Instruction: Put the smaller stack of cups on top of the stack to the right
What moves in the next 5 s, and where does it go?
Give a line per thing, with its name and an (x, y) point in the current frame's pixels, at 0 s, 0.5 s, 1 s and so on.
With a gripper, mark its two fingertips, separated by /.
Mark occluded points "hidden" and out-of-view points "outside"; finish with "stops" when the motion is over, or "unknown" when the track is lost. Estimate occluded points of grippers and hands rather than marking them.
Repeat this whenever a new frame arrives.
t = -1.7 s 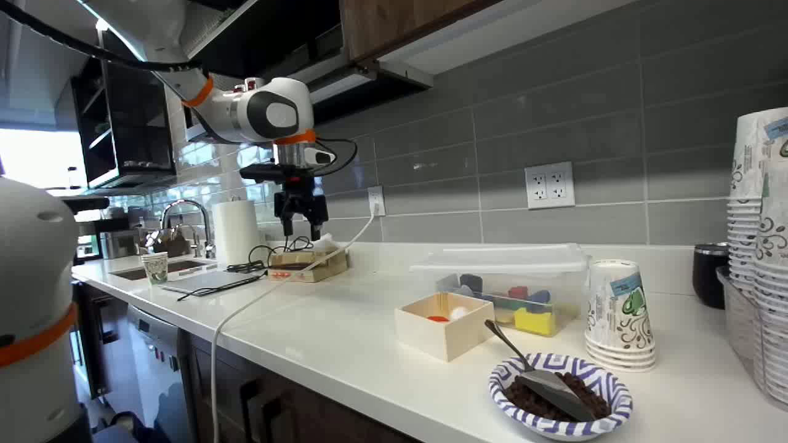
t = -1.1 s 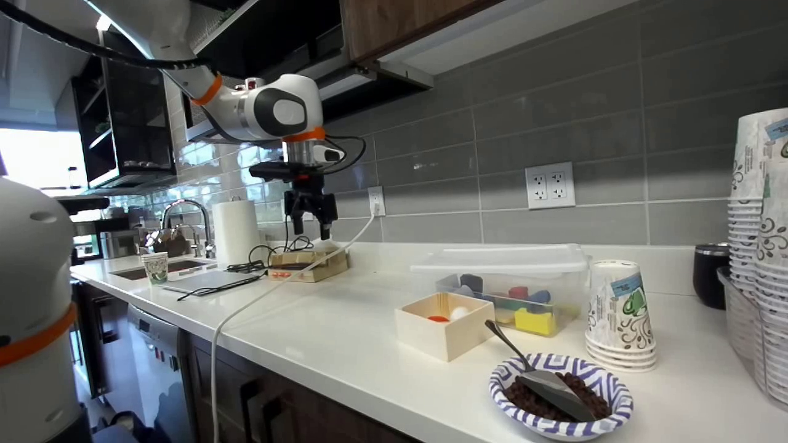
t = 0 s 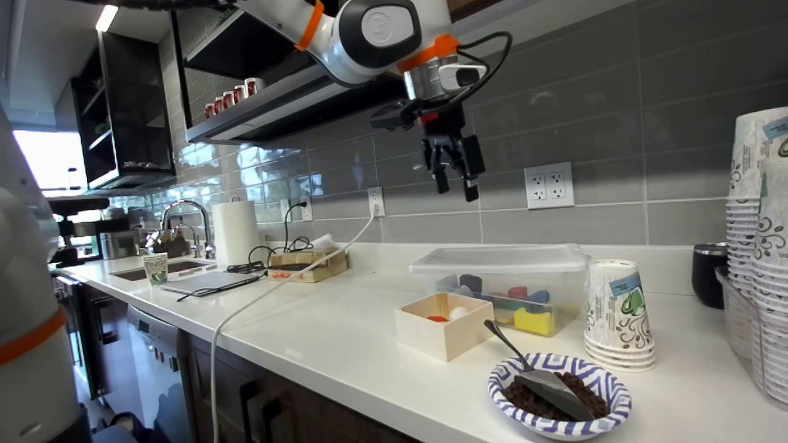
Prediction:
short stack of patterned paper cups: (619, 316) (619, 316) (619, 316) (621, 316) (626, 315) (629, 314) (629, 314) (629, 314) (629, 314) (628, 301) (625, 281)
gripper: (472, 199)/(445, 193) (535, 219)/(505, 211) (598, 241)/(560, 232) (624, 262)/(583, 250) (639, 273)/(597, 260) (646, 247)/(605, 237) (631, 247)/(593, 236) (633, 267)/(596, 254) (641, 278)/(603, 264) (643, 288)/(606, 273) (640, 291)/(612, 279)

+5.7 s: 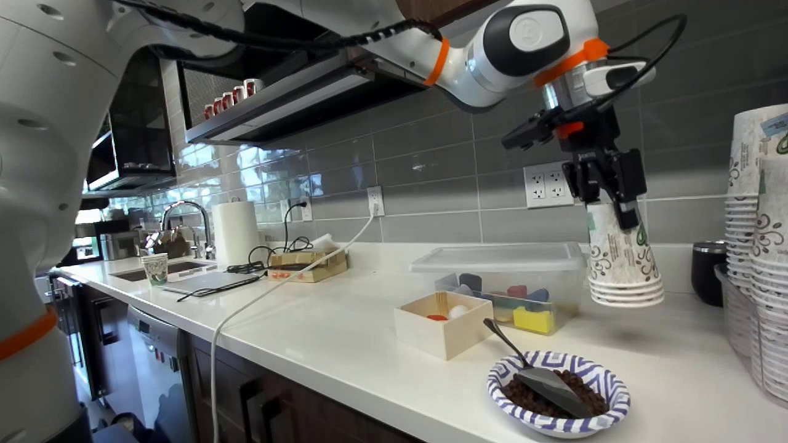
short stack of patterned paper cups: (622, 253) (603, 187) (642, 119) (678, 86) (715, 90) (752, 95) (773, 104) (780, 117) (786, 144) (786, 186) (786, 186)
gripper: (630, 228)/(600, 224) (600, 157)/(572, 160) (655, 72)/(621, 84) (684, 41)/(652, 49) (744, 37)/(715, 40) (774, 44)/(751, 43) (787, 60)/(765, 54) outside/(767, 67) outside/(782, 79) outside/(769, 57) (767, 62)/(742, 55)

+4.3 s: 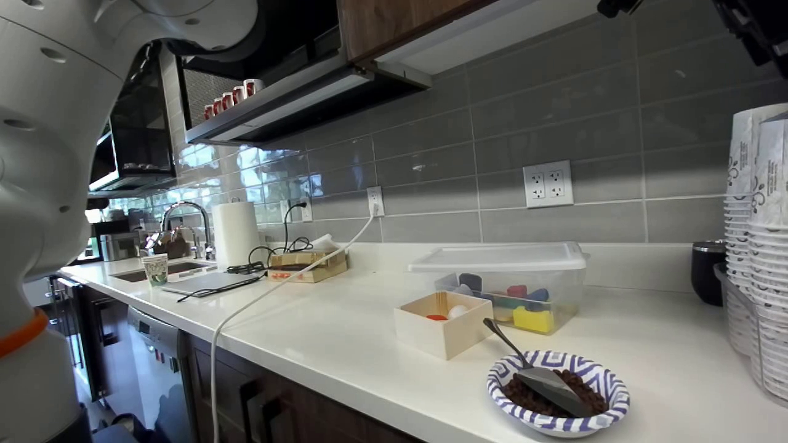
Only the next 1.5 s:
gripper: outside/(773, 61) (778, 66)/(750, 58) (721, 59)/(699, 54) (616, 88)/(599, 90)

